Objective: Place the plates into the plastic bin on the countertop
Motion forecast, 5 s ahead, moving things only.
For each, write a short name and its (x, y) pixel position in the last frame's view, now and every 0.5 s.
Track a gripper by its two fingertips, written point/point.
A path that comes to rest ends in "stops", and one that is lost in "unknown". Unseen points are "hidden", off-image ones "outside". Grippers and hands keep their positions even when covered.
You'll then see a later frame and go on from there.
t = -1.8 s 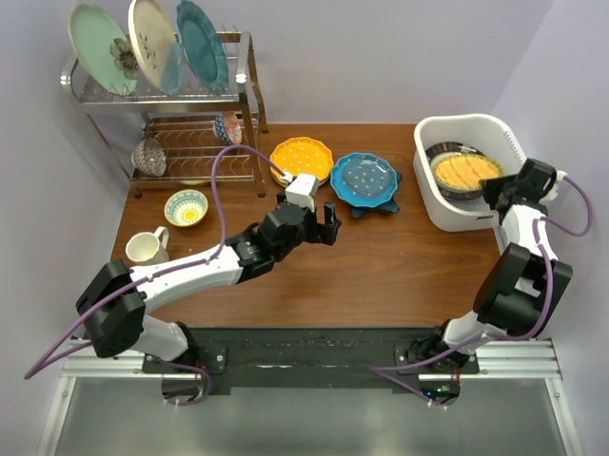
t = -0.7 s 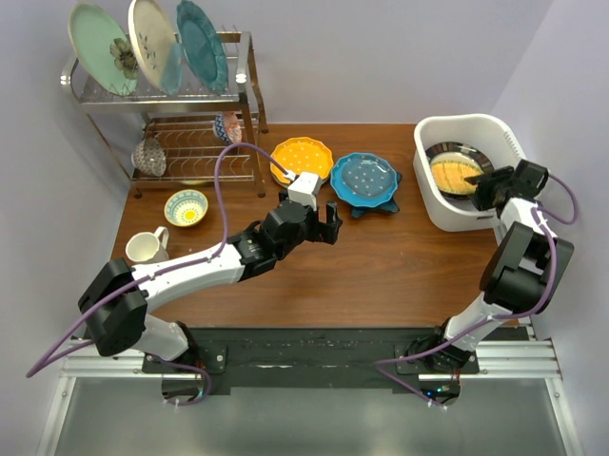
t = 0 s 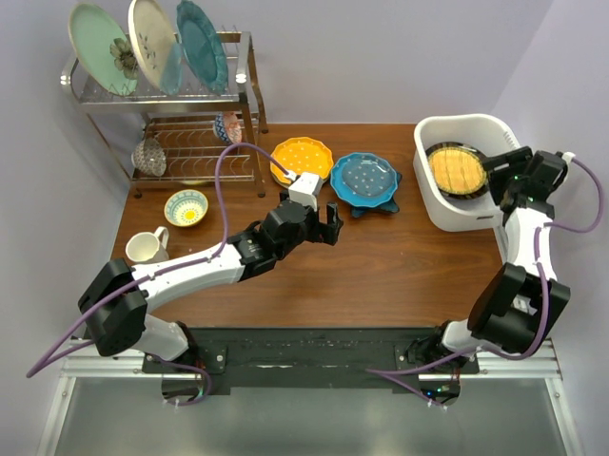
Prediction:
clear glass plate: (366, 177) (366, 177) (366, 177) (366, 177) (366, 177) (366, 177) (367, 177) (367, 180) (364, 185) (362, 188) (360, 191)
blue polka-dot plate: (364, 180) (364, 180) (364, 180) (364, 180) (364, 180) (364, 180) (364, 180) (364, 183) (360, 187) (359, 192) (361, 197)
robot's left gripper: (312, 212)/(341, 221) (312, 212)/(343, 222) (323, 215)/(354, 223) (310, 209)/(336, 204) (329, 211)/(351, 203) (334, 205)/(350, 198) (340, 199)/(347, 197) (340, 199)/(345, 197) (334, 205)/(339, 202) (331, 207)/(336, 205) (333, 210)/(337, 209)
robot's right gripper: (482, 160)/(489, 182) (428, 149)/(443, 166) (384, 184)/(400, 196) (380, 194)/(396, 207) (379, 195)/(394, 208) (376, 198)/(392, 210) (376, 199)/(391, 211) (374, 202)/(390, 214) (376, 199)/(391, 211) (372, 196)/(382, 206) (372, 192)/(382, 201)

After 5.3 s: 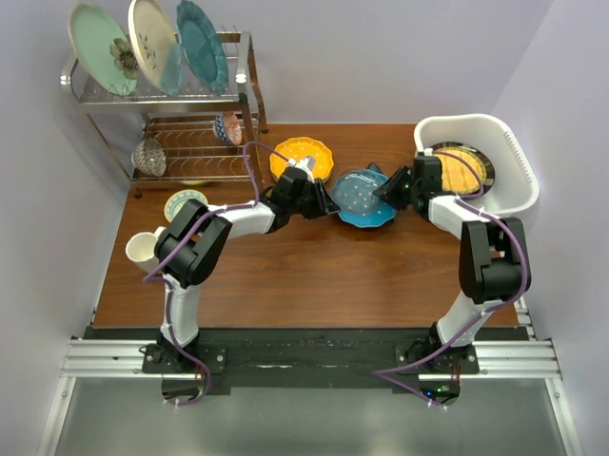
clear glass plate: (358, 192) (361, 192) (363, 188) (365, 182) (370, 179) (404, 169) (431, 167) (446, 165) (460, 168) (465, 171) (462, 179)
robot's left gripper: (334, 210)/(339, 209) (334, 207)/(347, 204) (332, 197)/(349, 193) (325, 191)/(343, 187) (328, 192)/(349, 190) (327, 194)/(348, 193) (328, 195)/(349, 194) (328, 203)/(350, 203) (331, 205)/(352, 206) (334, 205)/(355, 206) (337, 205)/(357, 206)
robot's right gripper: (375, 193)/(379, 197) (380, 197)/(380, 197) (384, 192)/(384, 193) (389, 186)/(389, 186) (396, 183)/(396, 183) (429, 175)/(429, 175) (456, 177)/(456, 177) (470, 177)/(470, 177) (486, 181)/(486, 182) (489, 186)/(489, 187) (479, 191)/(481, 196)

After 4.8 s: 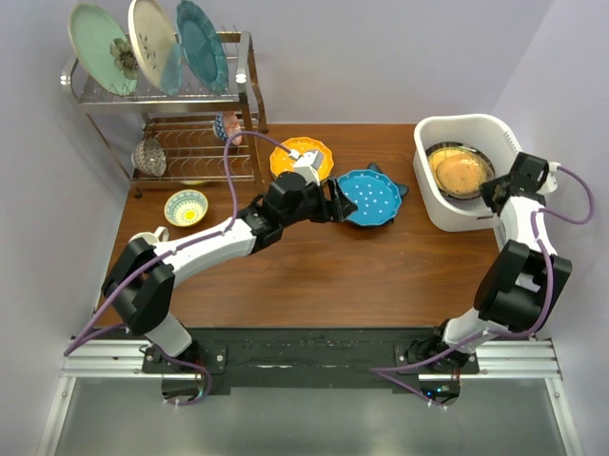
blue polka-dot plate: (367, 198) (367, 198) (367, 198) (367, 198) (367, 198) (367, 198) (369, 204) (370, 210) (369, 216) stops
robot's left gripper: (335, 205)/(356, 207) (337, 205)/(357, 207) (336, 210)/(357, 211) (332, 216)/(353, 216) (329, 224)/(350, 222) (330, 220)/(349, 215) (339, 220)/(351, 216) (342, 219)/(342, 219) (338, 223)/(338, 223) (332, 227)/(332, 227) (333, 223)/(333, 223)
robot's right gripper: (484, 192)/(484, 192) (475, 180)/(482, 196) (473, 163)/(481, 183) (435, 129)/(449, 145) (405, 154)/(422, 166) (393, 183)/(410, 192) (391, 196)/(409, 205) (388, 207)/(406, 216) (387, 212)/(405, 221) (389, 215)/(407, 223) (388, 221)/(405, 230)

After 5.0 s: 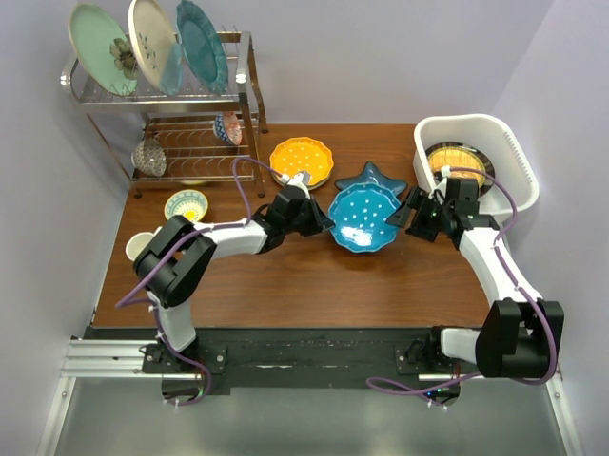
blue polka-dot plate: (364, 218) (365, 219) (366, 221) (368, 224) (369, 224) (374, 212) (387, 194) (401, 176) (423, 166) (443, 163) (461, 160)
robot's left gripper: (333, 223)/(333, 223) (334, 223)/(334, 223) (327, 205)/(346, 200) (304, 206)/(328, 200) (292, 210)/(318, 204) (290, 213)/(315, 206) (292, 218)/(317, 212) (294, 217)/(319, 212) stops
robot's right gripper: (388, 221)/(406, 230) (391, 226)/(393, 227) (391, 234)/(394, 236) (392, 232)/(395, 234) (393, 231)/(396, 233) (398, 222)/(401, 224) (414, 204)/(416, 207) (424, 190)/(426, 193) (443, 184)/(444, 187) (462, 180)/(463, 183) (472, 182)/(472, 186)

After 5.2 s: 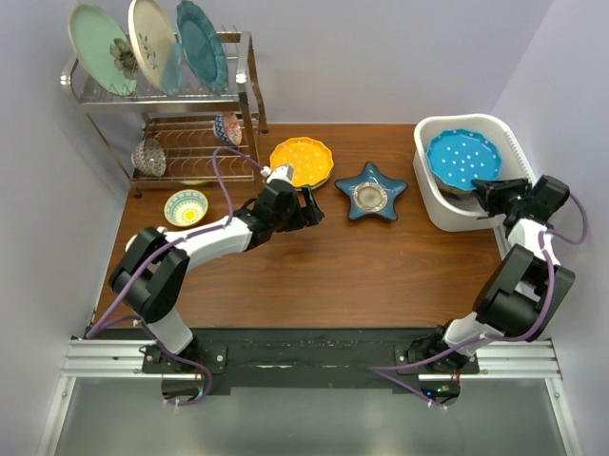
robot's left gripper: (297, 220)/(322, 215) (299, 221)/(324, 216) (302, 220)/(326, 216) (304, 219)/(327, 215) (305, 218)/(329, 214) (305, 218)/(329, 214) (304, 221)/(327, 217) (303, 224)/(326, 221) (310, 228)/(334, 226) (329, 217)/(351, 213) (341, 217)/(363, 214)
robot's right gripper: (474, 182)/(474, 186) (480, 183)/(480, 187) (480, 186)/(480, 190) (479, 186)/(479, 190) (475, 178)/(475, 182) (473, 164)/(474, 178) (483, 150)/(486, 170) (474, 137)/(480, 156) (435, 161)/(445, 178) (424, 180)/(434, 197) (421, 180)/(430, 197)

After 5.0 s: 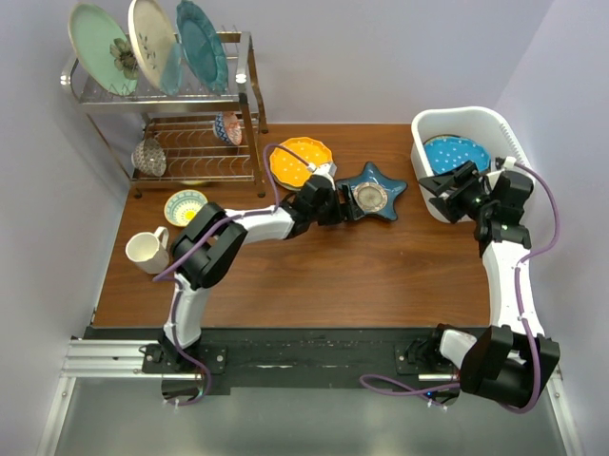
blue star-shaped dish: (371, 194) (371, 194) (372, 195) (362, 200) (353, 207) (355, 200) (363, 206) (370, 206) (376, 203) stops
robot's left gripper: (341, 216)/(362, 213) (348, 210)/(366, 207) (352, 214)/(355, 214) (344, 220)/(345, 220) (335, 226)/(336, 226) (333, 221)/(334, 220) (339, 225)/(340, 225) (343, 221)/(344, 221) (349, 219)/(350, 219) stops
robot's right gripper: (421, 181)/(430, 198) (419, 183)/(428, 199) (418, 184)/(427, 201) (417, 184)/(426, 201) (417, 184)/(426, 201) (414, 189)/(423, 207) (413, 190)/(422, 209) (411, 192)/(421, 211) (411, 193)/(418, 207) (410, 198)/(412, 202) (410, 201)/(412, 204)

